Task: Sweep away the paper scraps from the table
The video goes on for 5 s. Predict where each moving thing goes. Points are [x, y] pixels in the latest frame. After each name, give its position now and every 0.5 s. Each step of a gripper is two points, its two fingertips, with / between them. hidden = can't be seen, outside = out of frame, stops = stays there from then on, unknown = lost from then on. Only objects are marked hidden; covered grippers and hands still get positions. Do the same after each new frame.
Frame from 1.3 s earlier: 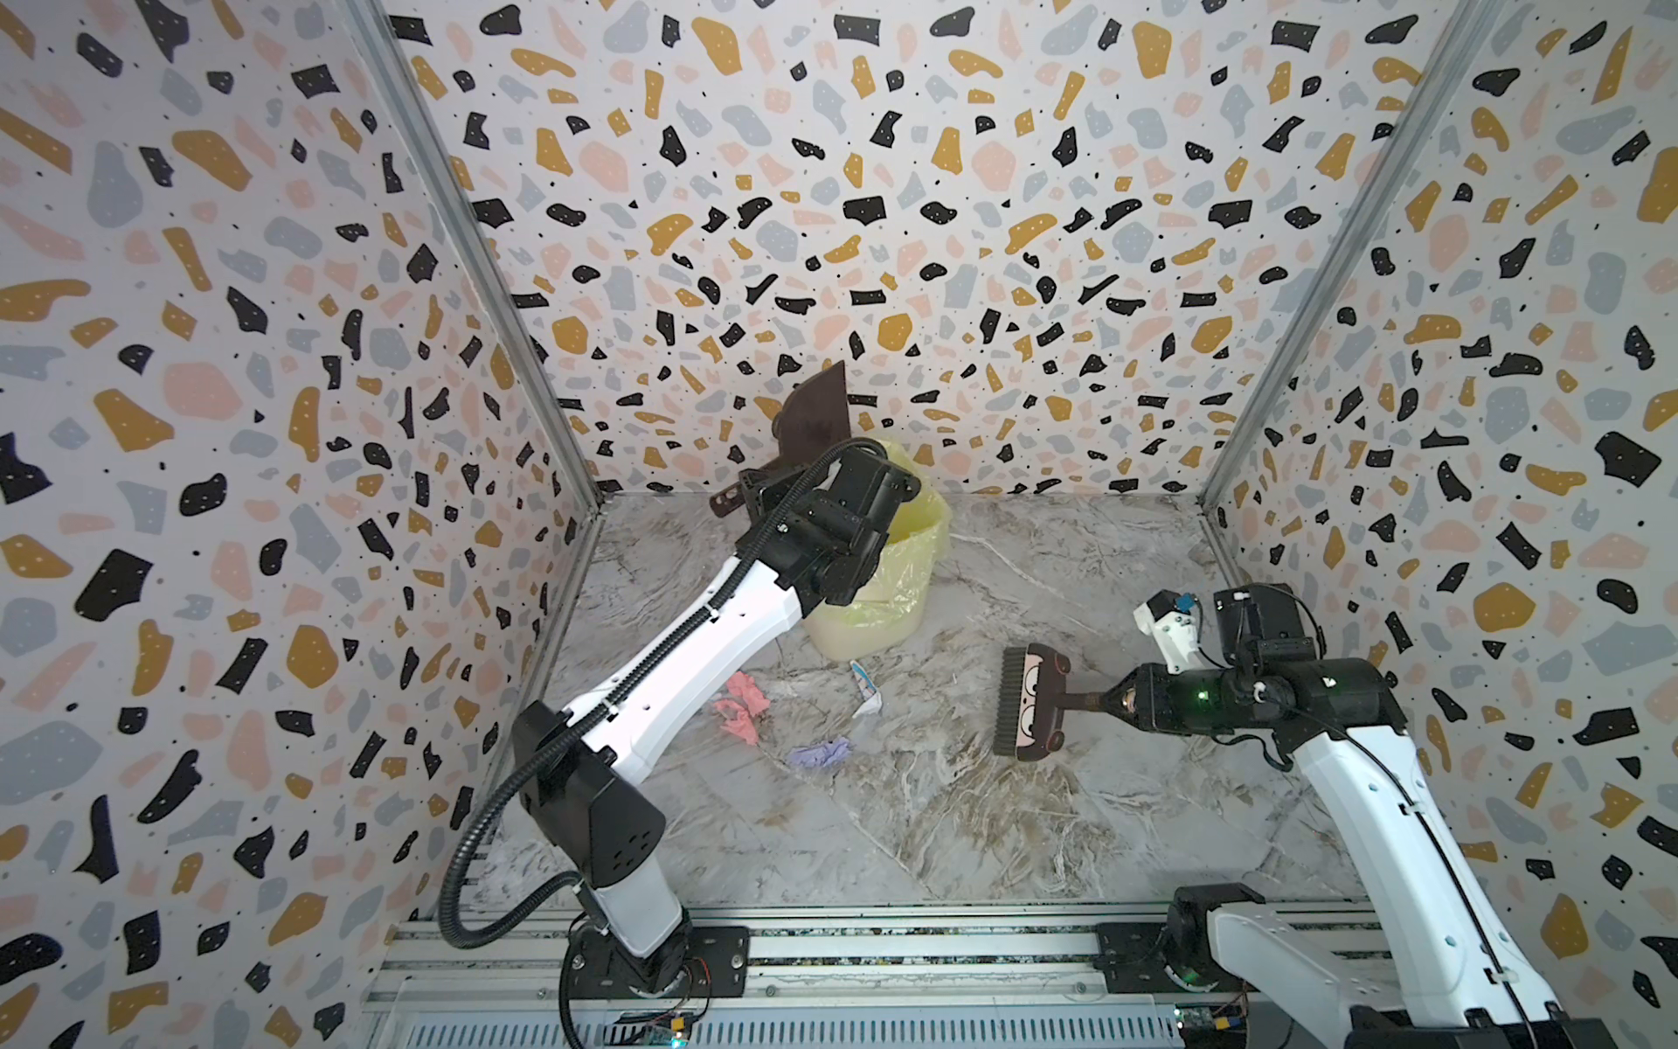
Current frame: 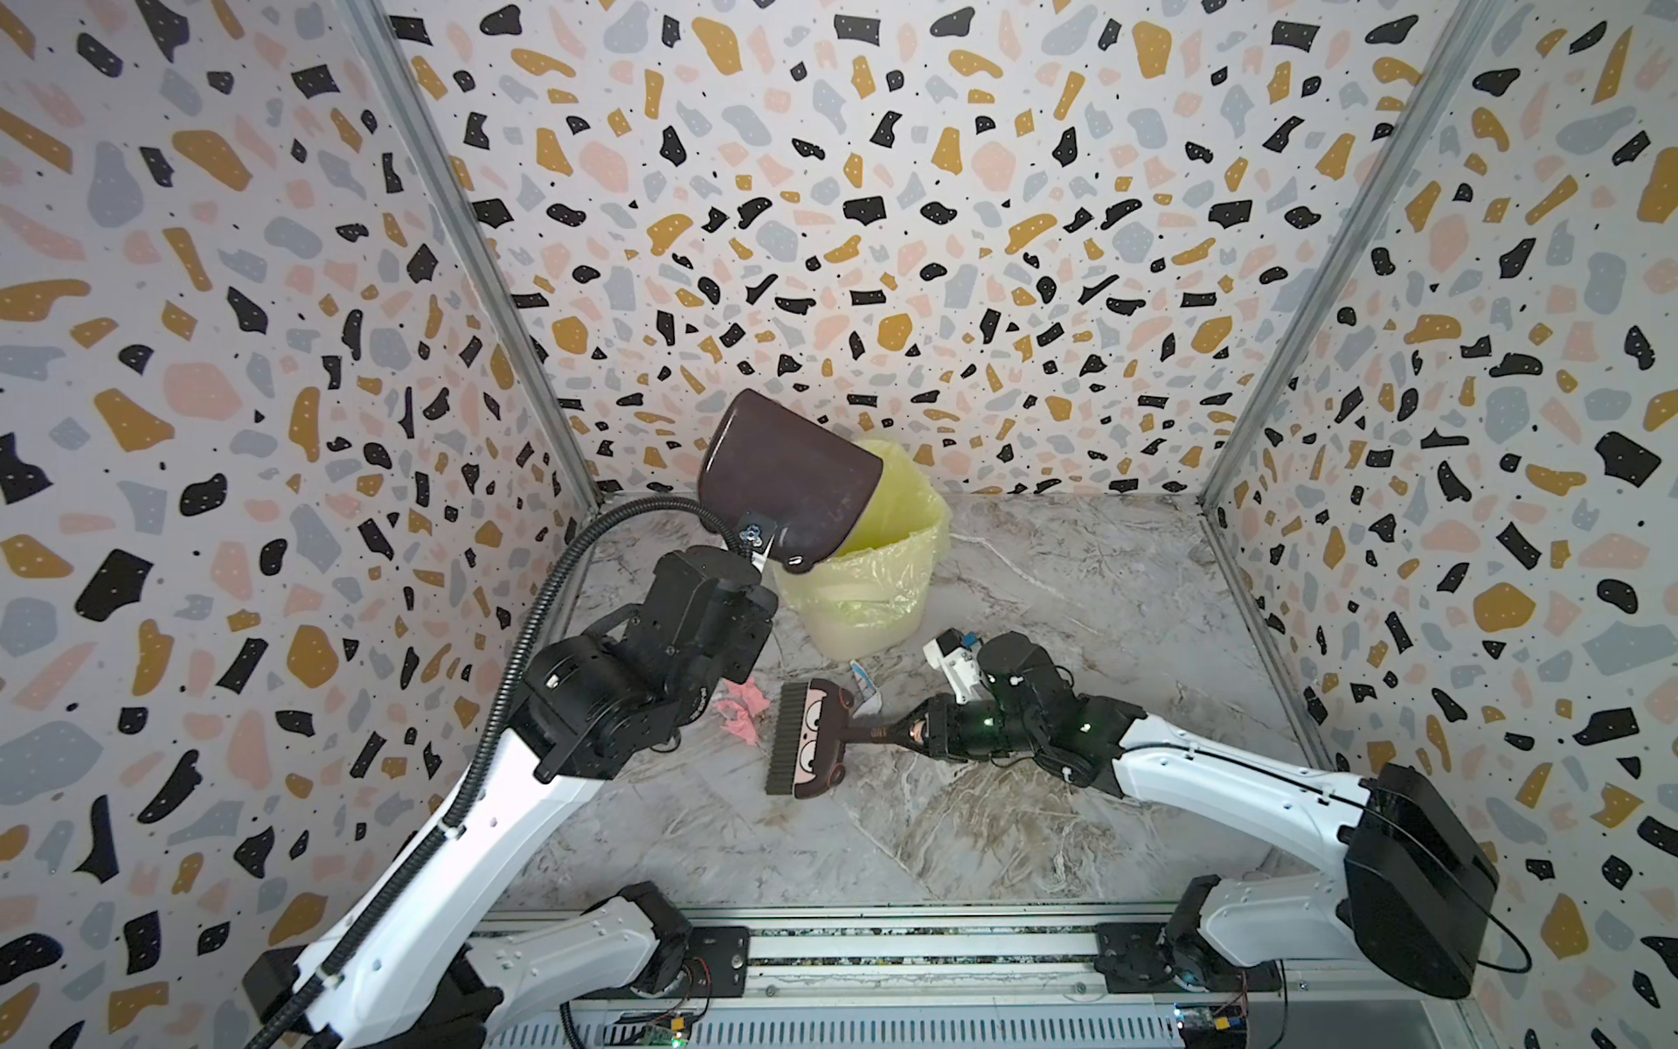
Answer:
dark brown dustpan: [784, 485] [802, 495] [820, 506] [847, 519] [923, 574] [941, 637] [916, 708] [891, 779] [897, 816] [897, 833] [907, 831]
brown hand brush: [826, 737] [872, 727] [918, 716] [949, 703] [981, 719] [1015, 716] [1042, 684] [1070, 653] [1072, 643] [1060, 655] [1041, 679]
purple paper scrap: hidden hidden hidden [939, 761] [931, 768] [965, 779] stops
blue and white paper scrap: [863, 690] hidden hidden hidden hidden hidden hidden [999, 711] stops
robot's left gripper: [720, 588]/[742, 599] [727, 597]/[749, 608] [736, 612]/[757, 623] [771, 614]/[792, 627] [833, 662]/[852, 677] [848, 720]/[867, 736] [825, 789]/[842, 805] [809, 846]/[825, 861] [811, 871]/[825, 889] [810, 891]/[824, 909] [824, 889]/[837, 907]
robot's right gripper: [879, 723]/[887, 725] [899, 708]/[907, 712] [1008, 743]/[1015, 749] [1002, 705]/[1009, 712] [1032, 719]/[1040, 725] [1069, 717]/[1078, 724] [1111, 672]/[1122, 678] [1095, 649]/[1109, 650] [1074, 642]/[1090, 639] [1048, 656]/[1062, 651] [1027, 671]/[1040, 664]

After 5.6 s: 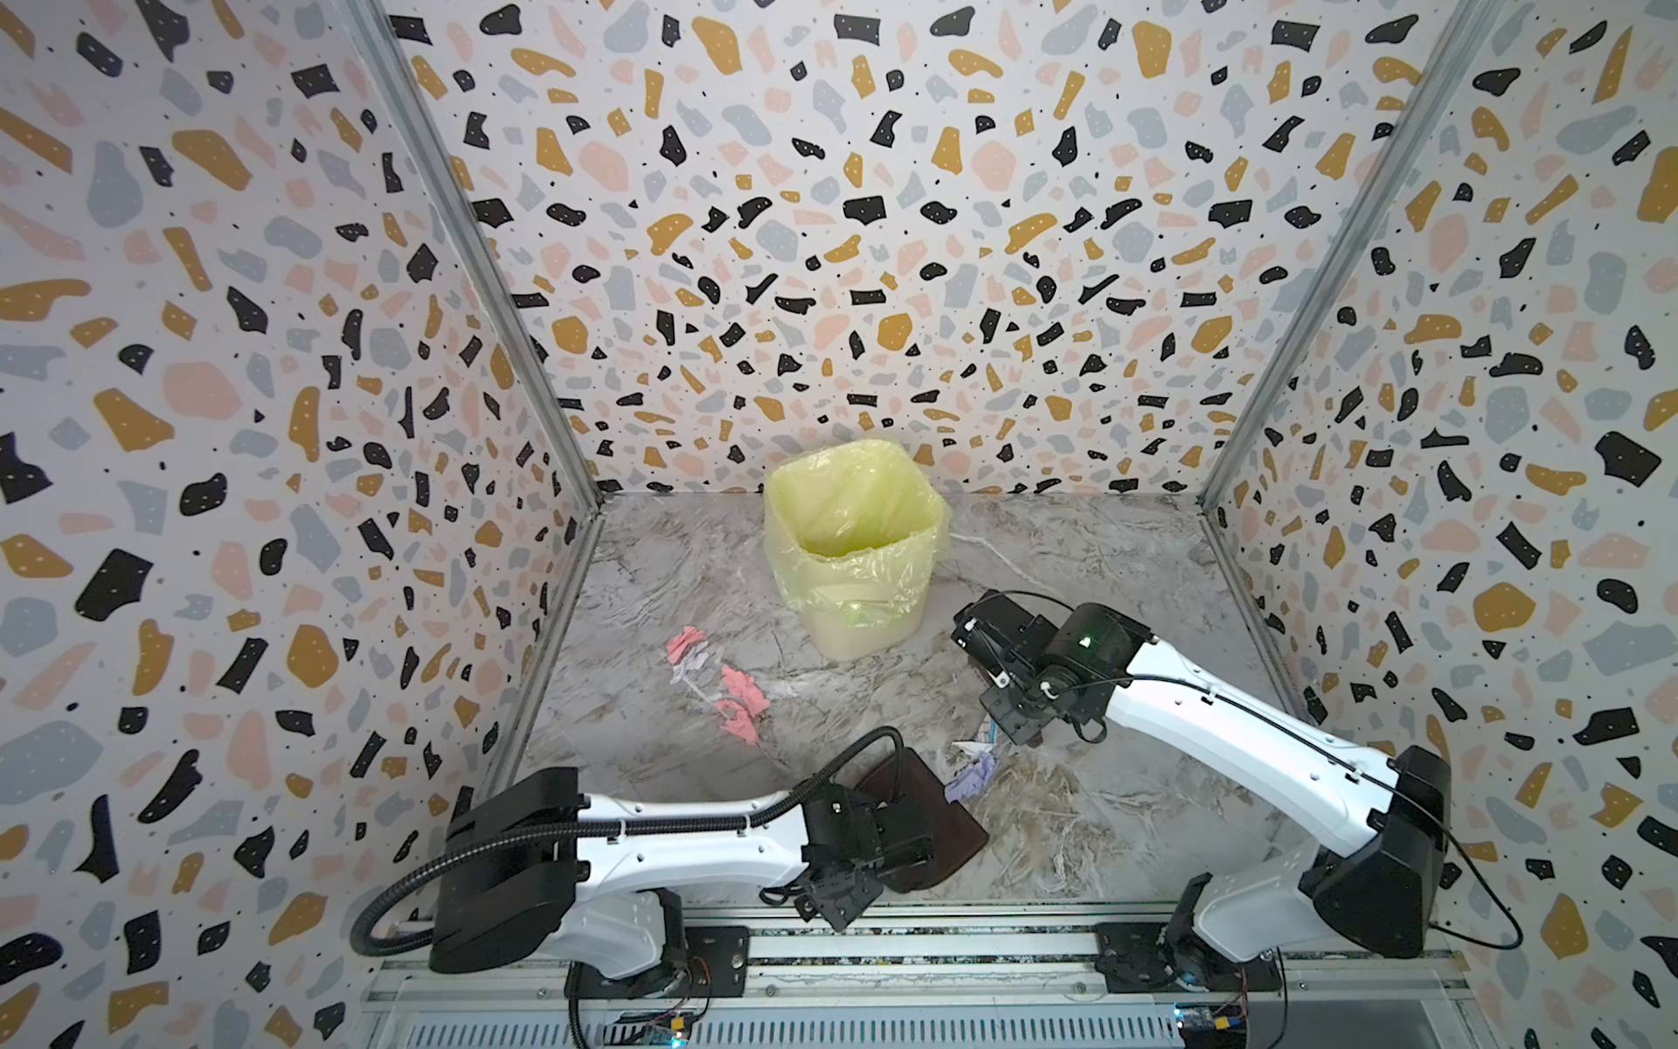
dark brown dustpan: [910, 821] [912, 816] [918, 813] [918, 813] [918, 813] [918, 813] [918, 813] [915, 804] [945, 762] [970, 698] [880, 630]
brown hand brush: [1015, 705] [999, 716] [1020, 745] [952, 750] [989, 740] [962, 750] [955, 769] [984, 737] [1034, 702] [1065, 674] [1063, 667]
purple paper scrap: [970, 776] [975, 797] [978, 797] [936, 810] [936, 816] [936, 816] [943, 825] [944, 819] [969, 777] [994, 711] [908, 637]
blue and white paper scrap: [978, 742] [952, 763] [954, 763] hidden [928, 750] [926, 755] [916, 765] [917, 759] [940, 721] [952, 656] [857, 590]
robot's left gripper: [827, 875]/[841, 892] [832, 869]/[845, 887] [836, 865]/[849, 883] [836, 865]/[849, 883] [837, 865]/[849, 882] [836, 864]/[849, 882] [836, 863]/[849, 880] [837, 855]/[850, 872] [861, 822]/[875, 839] [878, 772]/[895, 788] [827, 708]/[847, 720]
robot's right gripper: [996, 700]/[1008, 691] [982, 711]/[996, 704] [1001, 742]/[1015, 736] [937, 754]/[951, 747] [975, 736]/[989, 730] [950, 747]/[962, 737] [933, 772]/[945, 761] [976, 735]/[990, 727] [1050, 699]/[1065, 696] [1093, 677]/[1107, 677] [1097, 668]/[1110, 668]

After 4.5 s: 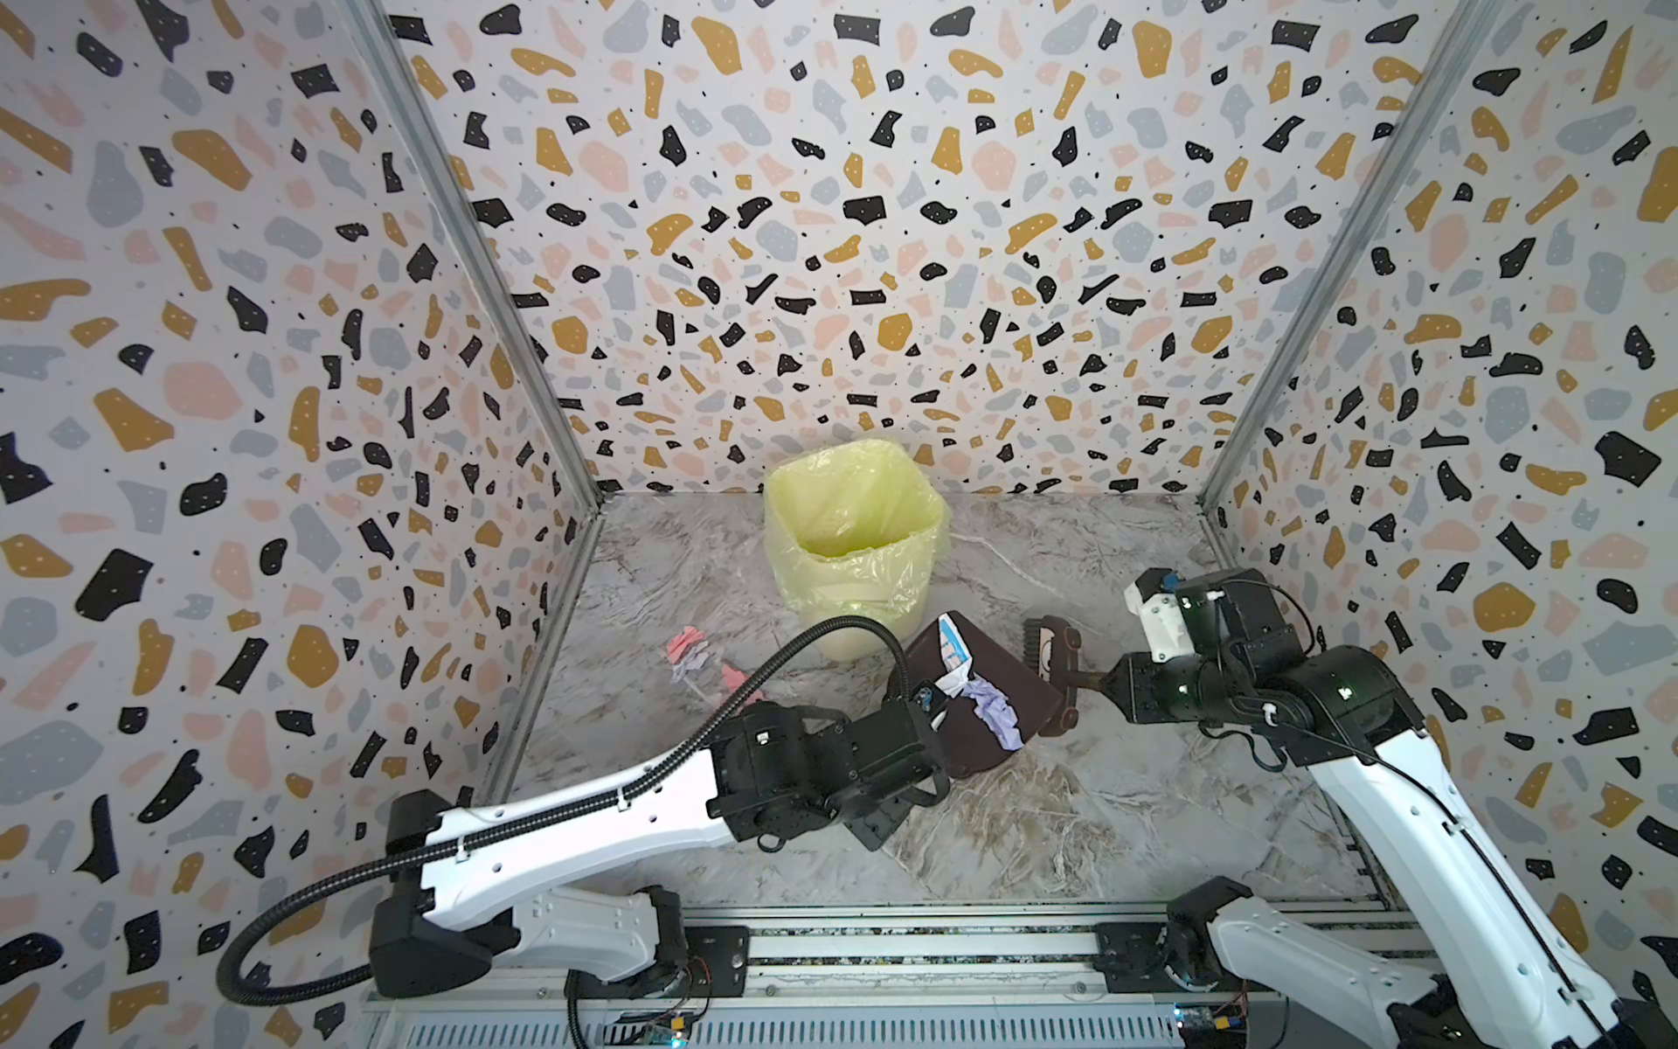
dark brown dustpan: [970, 698] [880, 630] [791, 562] [750, 510] [755, 484] [770, 471] [786, 464] [803, 452] [803, 444] [794, 450] [786, 478]
brown hand brush: [1065, 674] [1063, 667] [1062, 661] [1063, 660] [1061, 664] [1059, 674] [1061, 681] [1062, 682] [1049, 688] [985, 719] [891, 765]
purple paper scrap: [994, 711] [908, 637] [823, 564] [781, 510] [786, 495] [809, 513] hidden hidden hidden hidden hidden
blue and white paper scrap: [952, 656] [857, 590] [762, 524] [714, 475] hidden hidden hidden hidden hidden hidden hidden
robot's left gripper: [878, 772]/[895, 788] [827, 708]/[847, 720] [741, 647]/[764, 655] [701, 612]/[723, 618] [701, 575]/[722, 582] [703, 549]/[722, 560] [716, 524]/[730, 541] [757, 502]/[760, 520] [746, 493]/[750, 511] [721, 506]/[735, 522] [711, 579]/[733, 590]
robot's right gripper: [1093, 677]/[1107, 677] [1097, 668]/[1110, 668] [1101, 659]/[1114, 659] [1108, 660]/[1121, 660] [1108, 661]/[1120, 661] [1103, 665]/[1115, 665] [1105, 665]/[1117, 666] [1105, 669]/[1117, 670] [1105, 671]/[1117, 671] [1054, 704]/[1065, 705] [951, 769]/[959, 769]

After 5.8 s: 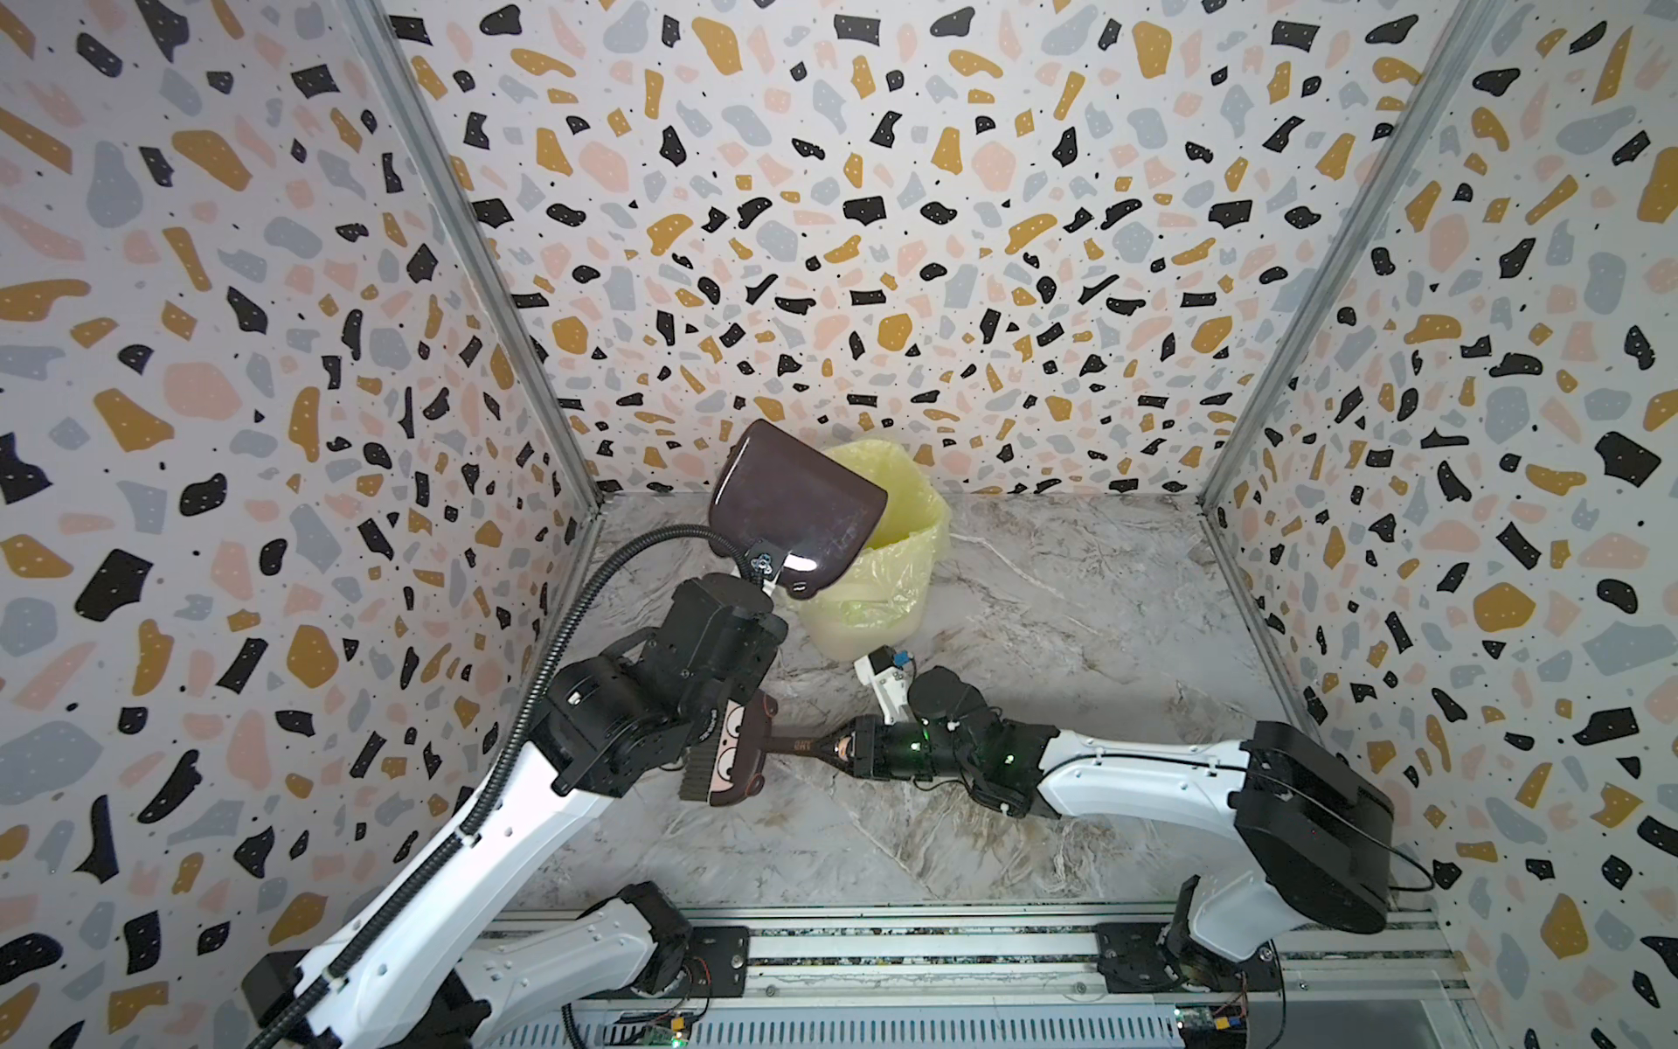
dark brown dustpan: [794, 511] [791, 513] [789, 513] [806, 530] [836, 572] [864, 626] [883, 720] [889, 785] [895, 797] stops
brown hand brush: [747, 747] [805, 763] [892, 758] [876, 739] [933, 736] [994, 723] [1057, 676] [1049, 666] [1029, 684] [1015, 700] [981, 722]
pink paper scrap: hidden [765, 690] [772, 683] [778, 693] [786, 725] [792, 750] hidden [781, 738] stops
robot's left gripper: [722, 610]/[744, 621] [718, 612]/[740, 623] [715, 612]/[737, 622] [730, 621]/[751, 633] [747, 661]/[767, 674] [783, 711]/[801, 723] [801, 803]/[818, 818] [807, 847]/[822, 863] [817, 853]/[831, 870] [822, 852]/[835, 869] [830, 848]/[843, 865]
robot's right gripper: [803, 736]/[810, 738] [850, 763]/[857, 767] [956, 767]/[963, 773] [910, 735]/[919, 739] [990, 754]/[998, 760] [1040, 722]/[1049, 727] [1082, 674]/[1097, 677] [1049, 659]/[1064, 657] [1014, 673]/[1028, 668] [998, 687]/[1011, 681] [968, 711]/[981, 703]

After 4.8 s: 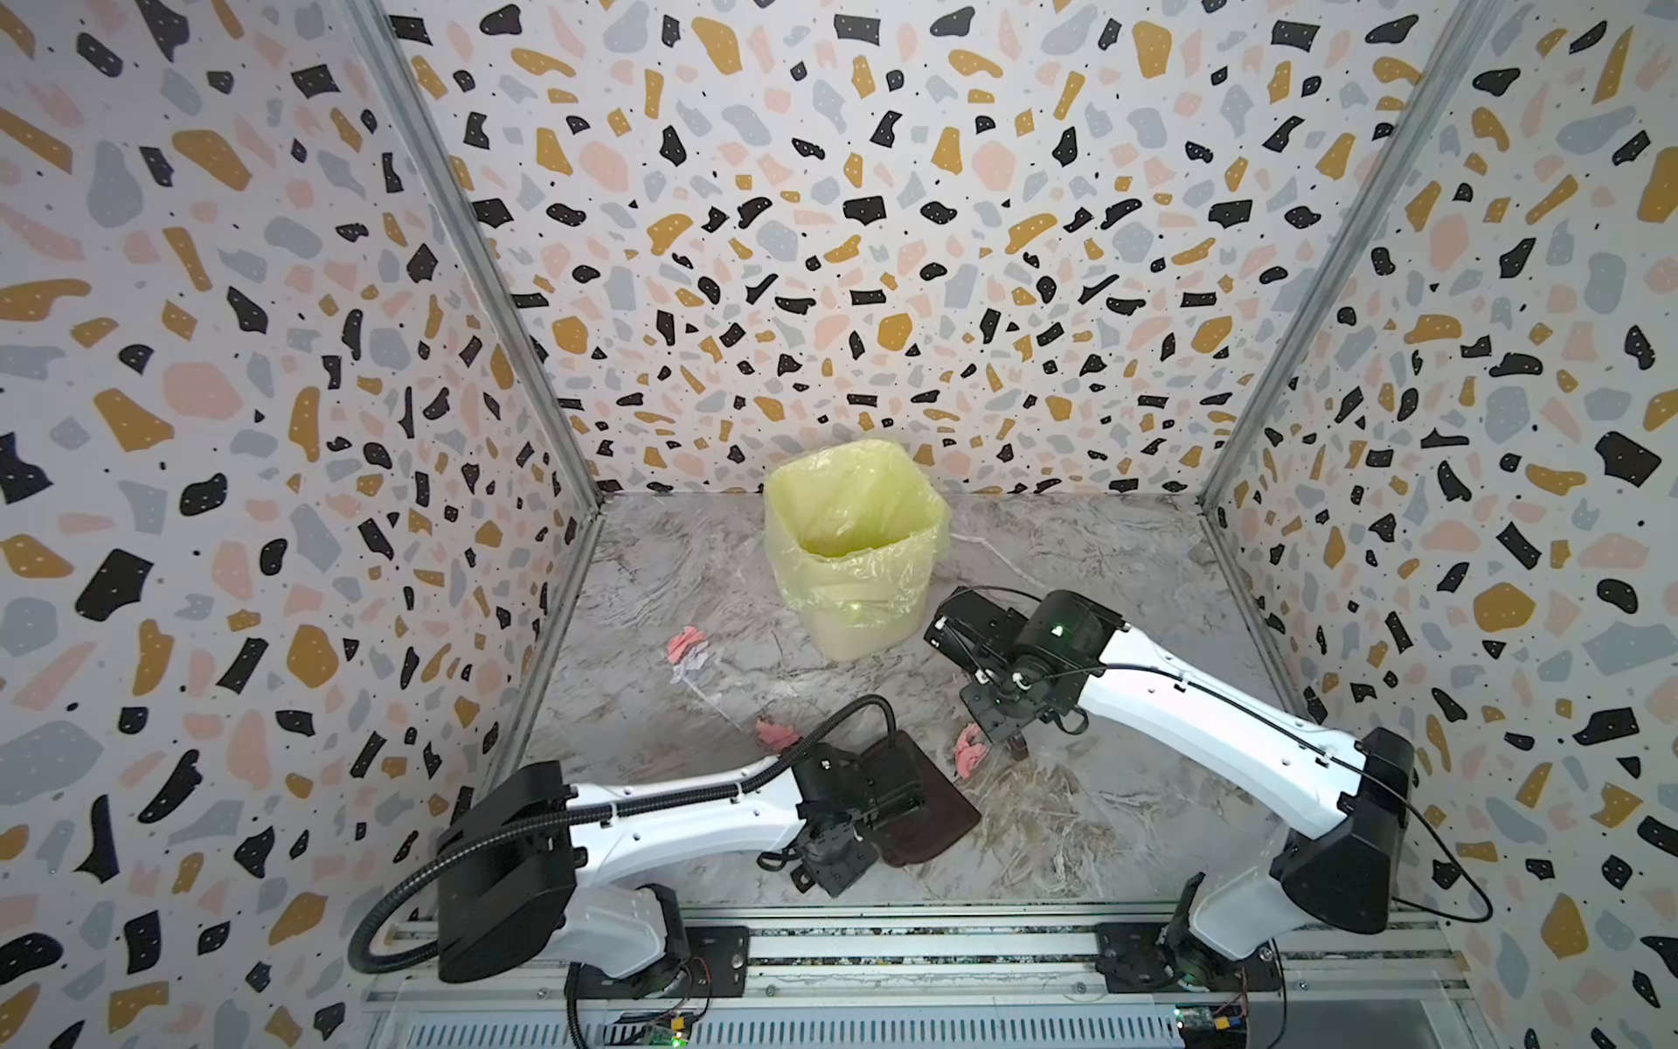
dark brown dustpan: [905, 800] [910, 797] [910, 797] [924, 739] [938, 680] [875, 600] [793, 525] [765, 490] [775, 476] [798, 456] [817, 441]
brown hand brush: [999, 713] [954, 734] [944, 726] [1001, 697] [1058, 667] [1068, 652] [1069, 649] [1067, 654] [1064, 660] [1063, 669] [1055, 680]
pink paper scrap: [968, 750] [939, 800] [928, 826] [940, 764] [952, 702] [889, 616] [813, 537] [790, 509] [797, 509] hidden hidden
robot's left gripper: [824, 850]/[837, 867] [832, 847]/[845, 864] [835, 845]/[848, 862] [846, 817]/[860, 834] [853, 757]/[870, 773] [797, 673]/[817, 684] [731, 625]/[753, 632] [727, 571]/[749, 577] [713, 555]/[732, 566] [717, 513]/[730, 530] [765, 474]/[768, 493]
robot's right gripper: [980, 702]/[994, 695] [937, 730]/[950, 722] [939, 728]/[953, 721] [1043, 673]/[1058, 672] [1099, 668]/[1112, 671] [1103, 658]/[1116, 660] [1104, 656]/[1117, 658] [1121, 653]/[1133, 656] [1114, 659]/[1126, 662] [1112, 668]/[1123, 671] [1109, 674]/[1120, 677]

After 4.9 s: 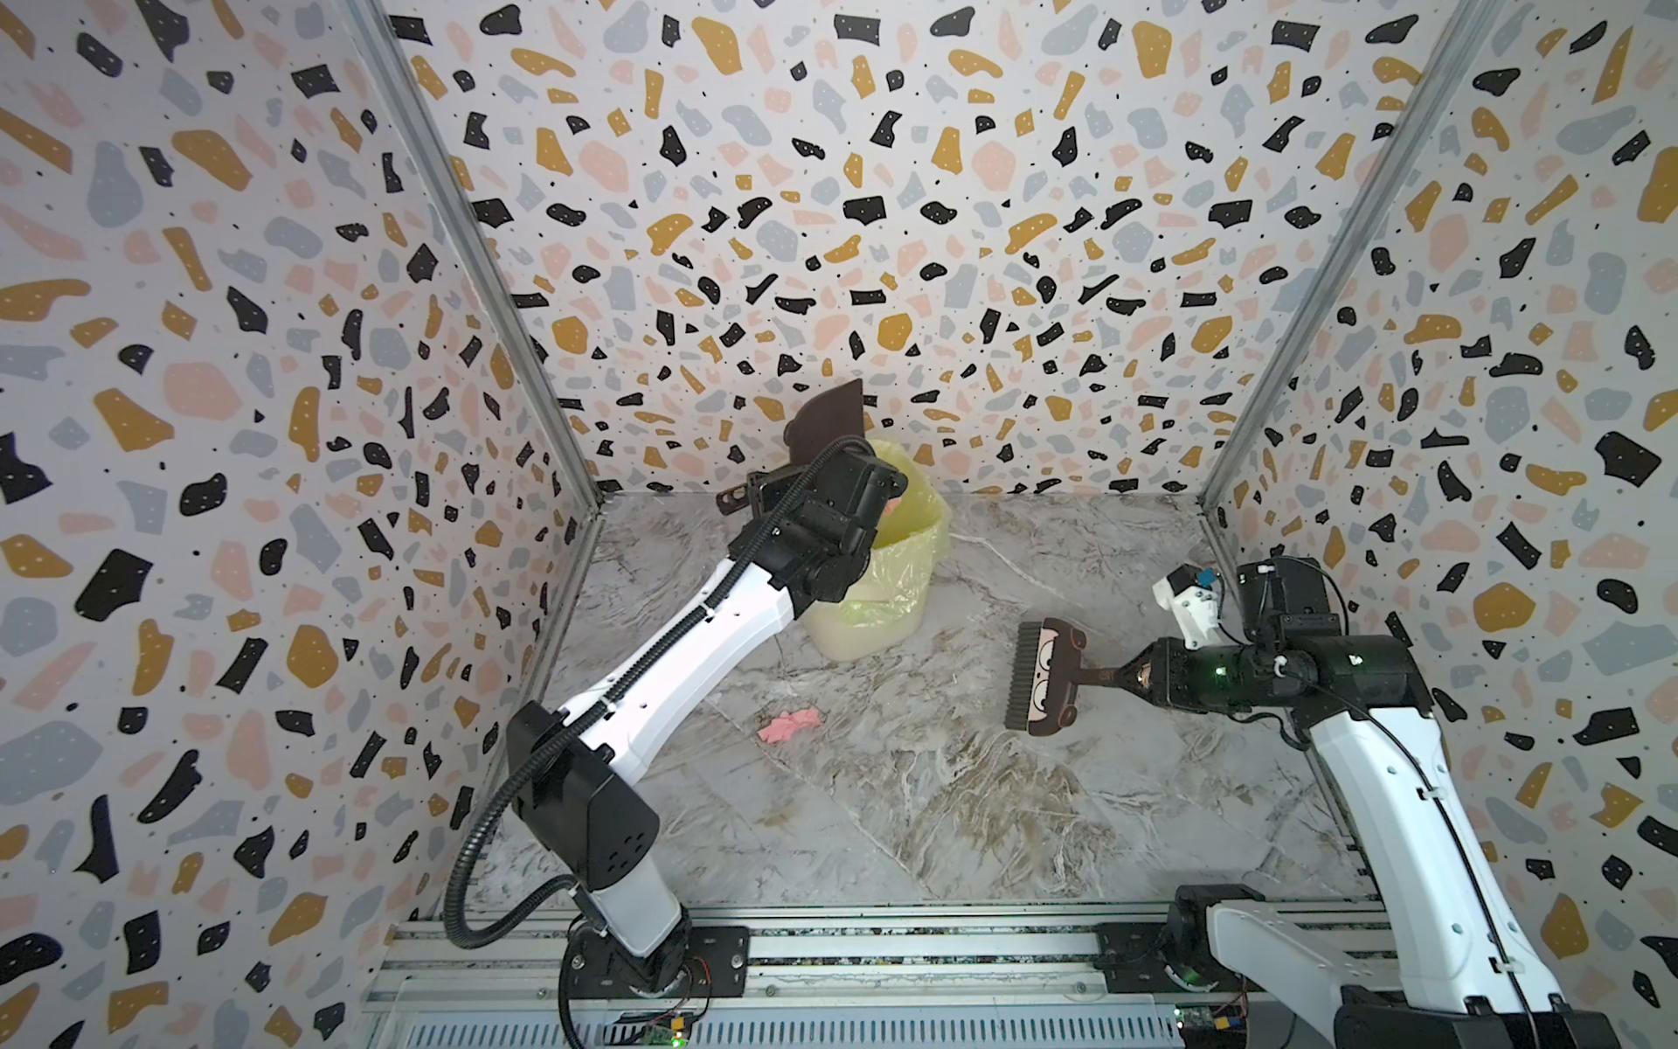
dark brown dustpan: [815, 441] [823, 441] [805, 430] [776, 462] [797, 498] [836, 540] [880, 603] [892, 680] [897, 734] [897, 772] [897, 796]
brown hand brush: [1062, 677] [1028, 692] [923, 742] [805, 745] [834, 756] [895, 759] [981, 738] [1035, 700] [1038, 684] [1007, 683] [981, 690]
pink paper scrap: [789, 724] [789, 724] [789, 724] hidden hidden [839, 711] hidden hidden hidden hidden [946, 722]
robot's left gripper: [757, 477]/[760, 496] [756, 477]/[760, 497] [726, 513]/[742, 528] [707, 568]/[730, 578] [725, 597]/[747, 607] [756, 635]/[776, 648] [802, 676]/[819, 692] [815, 735]/[832, 751] [802, 839]/[818, 854] [817, 860]/[833, 874] [824, 861]/[840, 875]
robot's right gripper: [1111, 670]/[1122, 673] [1079, 687]/[1090, 690] [979, 738]/[987, 739] [854, 733]/[862, 735] [835, 726]/[843, 729] [946, 764]/[954, 768] [1031, 732]/[1040, 737] [1069, 704]/[1083, 706] [1062, 657]/[1076, 656] [1001, 659]/[1015, 652] [977, 684]/[988, 674]

